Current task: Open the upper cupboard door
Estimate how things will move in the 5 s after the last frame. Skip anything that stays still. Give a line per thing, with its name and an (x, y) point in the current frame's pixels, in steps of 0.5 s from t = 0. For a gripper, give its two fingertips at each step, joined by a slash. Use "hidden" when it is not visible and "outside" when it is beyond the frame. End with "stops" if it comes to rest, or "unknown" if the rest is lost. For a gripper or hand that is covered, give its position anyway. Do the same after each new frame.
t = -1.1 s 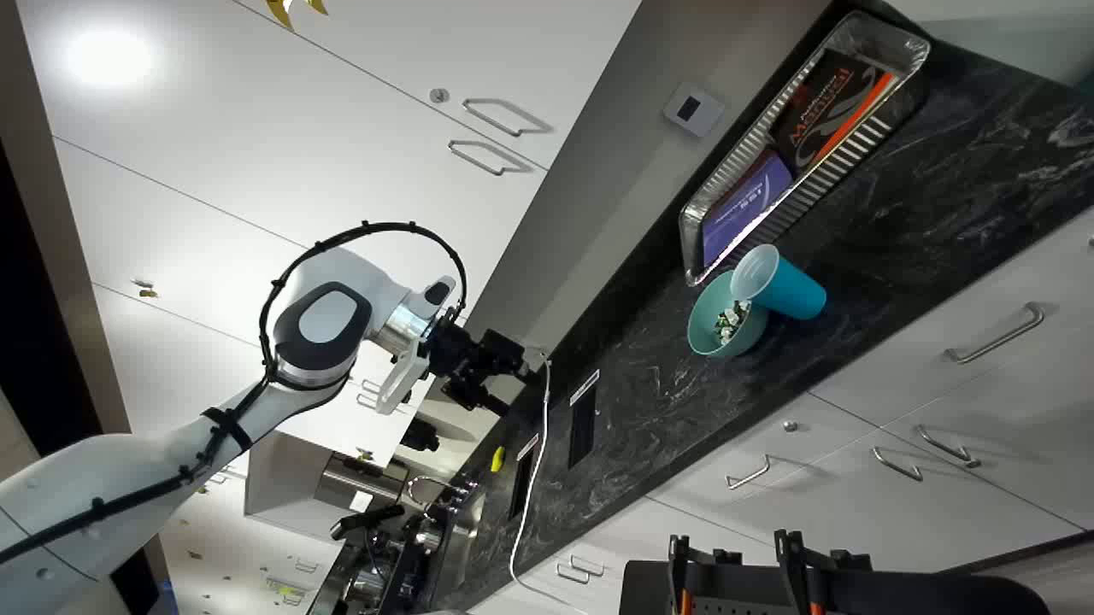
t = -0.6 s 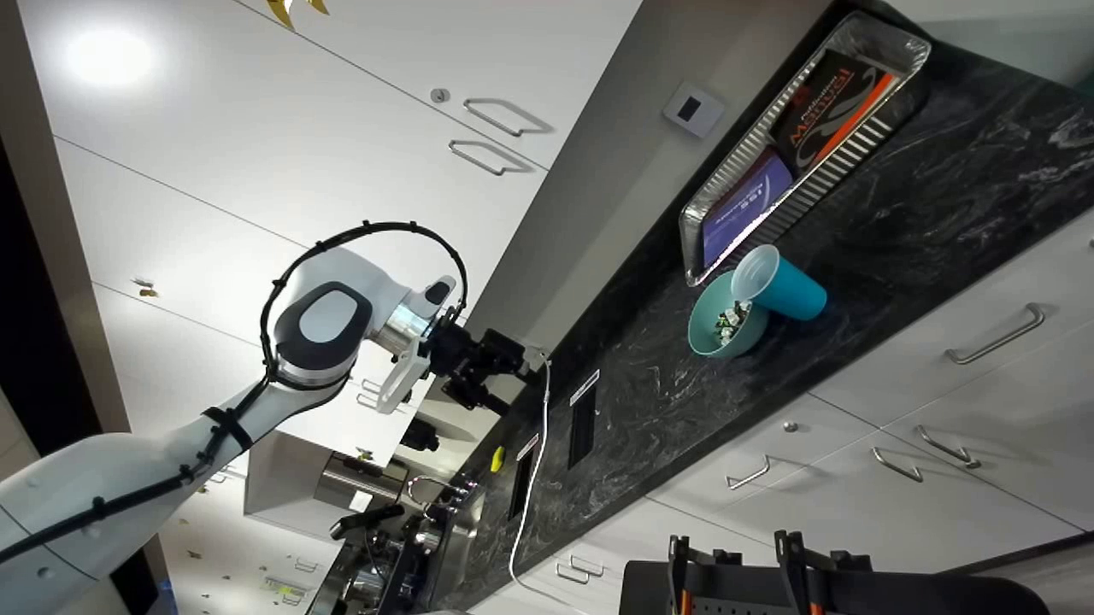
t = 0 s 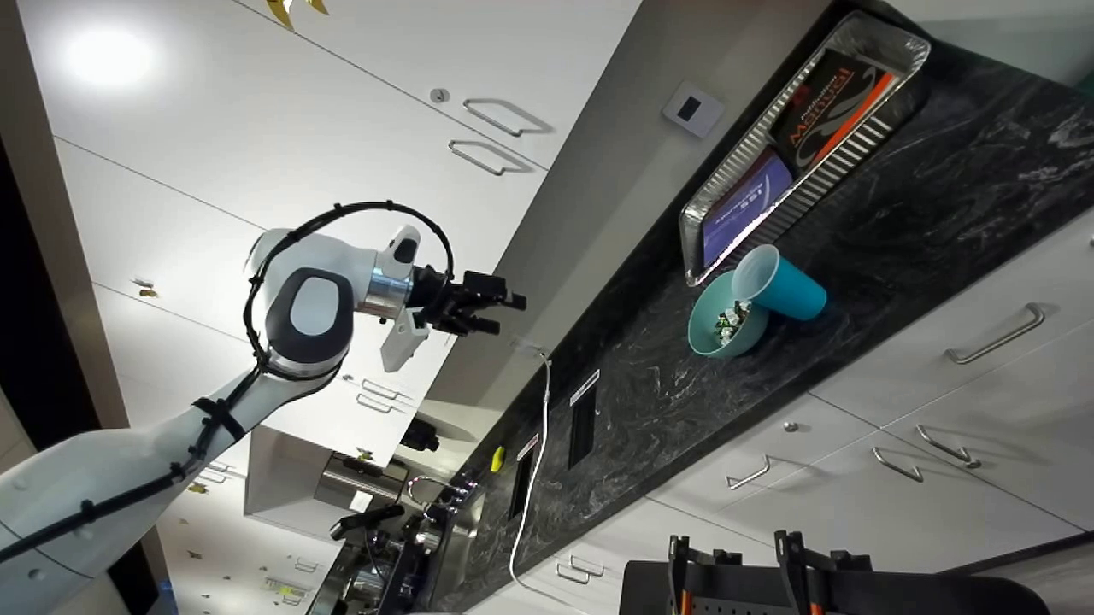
gripper: (525, 304)/(500, 328) (502, 228)/(475, 250) (496, 216)/(469, 238) (474, 172)/(450, 199) (470, 140)/(451, 174) (474, 118)/(457, 157) (478, 119)/(462, 158) (483, 115)/(466, 153) (462, 93)/(447, 132) (470, 97)/(454, 136) (480, 97)/(466, 127)

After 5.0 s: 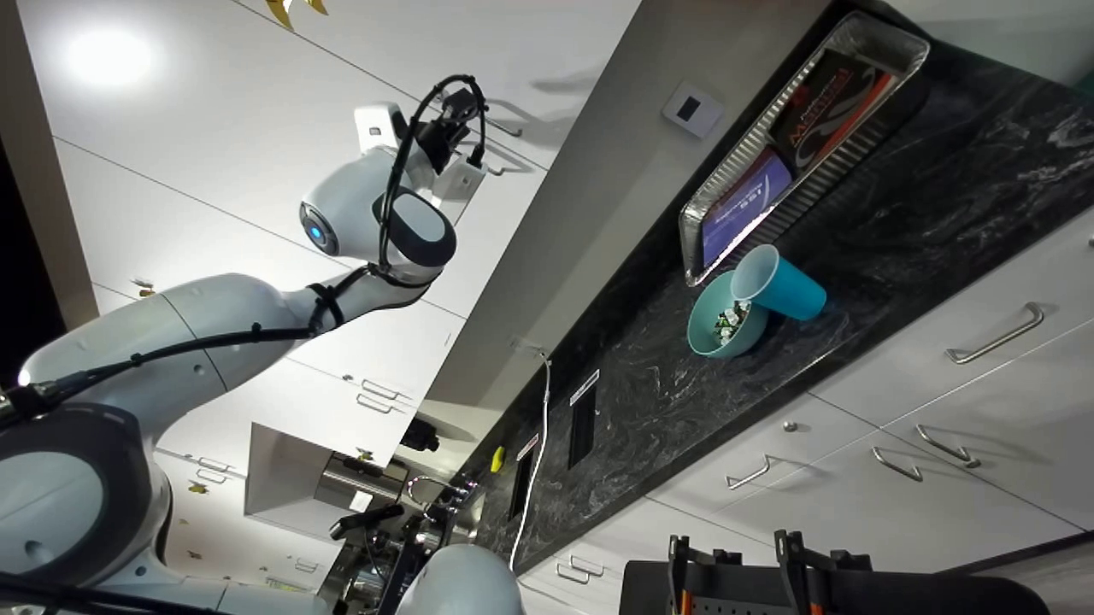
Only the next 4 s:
white cupboard door: (465, 65) (465, 65) (465, 65) (461, 67) (456, 69) (450, 71) (444, 73) (435, 75) (429, 77)

